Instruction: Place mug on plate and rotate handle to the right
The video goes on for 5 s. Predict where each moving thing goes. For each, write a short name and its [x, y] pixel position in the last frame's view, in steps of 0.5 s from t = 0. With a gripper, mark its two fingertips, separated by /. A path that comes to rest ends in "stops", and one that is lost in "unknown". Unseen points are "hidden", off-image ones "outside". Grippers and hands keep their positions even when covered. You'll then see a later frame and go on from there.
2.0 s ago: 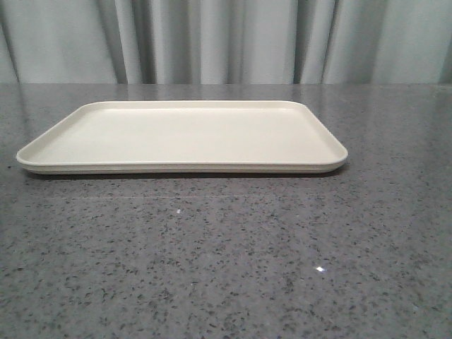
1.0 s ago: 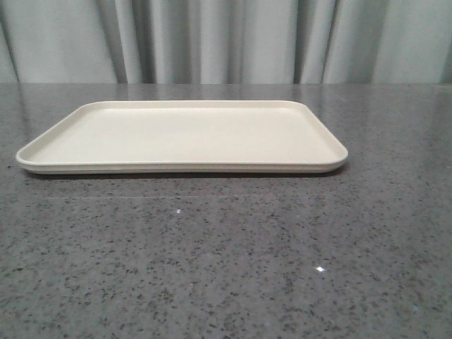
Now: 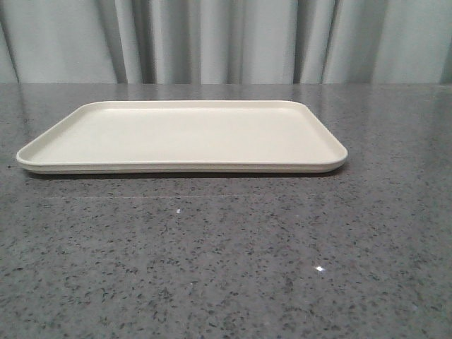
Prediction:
white smiley mug with black handle: hidden hidden hidden [41, 14] [183, 63] [190, 91] [189, 96] [188, 103] stops
left black gripper: outside outside outside outside [159, 37]/[151, 37] [167, 67]/[157, 66] [167, 70]/[156, 69] [174, 62]/[153, 59] [182, 21]/[156, 18] outside outside

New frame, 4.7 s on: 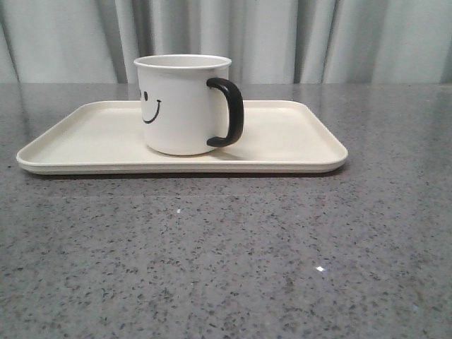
white smiley mug with black handle: [186, 104] [186, 104] [186, 104] [186, 104] [186, 104] [190, 103] [192, 89] [182, 5] [190, 31] [195, 63] [193, 88]
right black gripper: outside outside outside outside [213, 46]/[255, 41] [214, 73]/[241, 69] [215, 89]/[229, 86] outside outside [195, 46]/[203, 45] [193, 74]/[201, 72]

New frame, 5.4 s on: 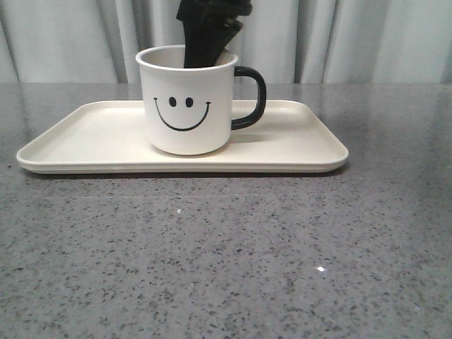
white smiley mug with black handle: [192, 99] [191, 101] [191, 101] [188, 106] [186, 105] stops
right black gripper: [192, 85]/[200, 83] [191, 87]/[199, 85] [191, 87]/[199, 85] [189, 84]/[199, 80] [178, 53]/[186, 48] outside outside outside outside outside outside

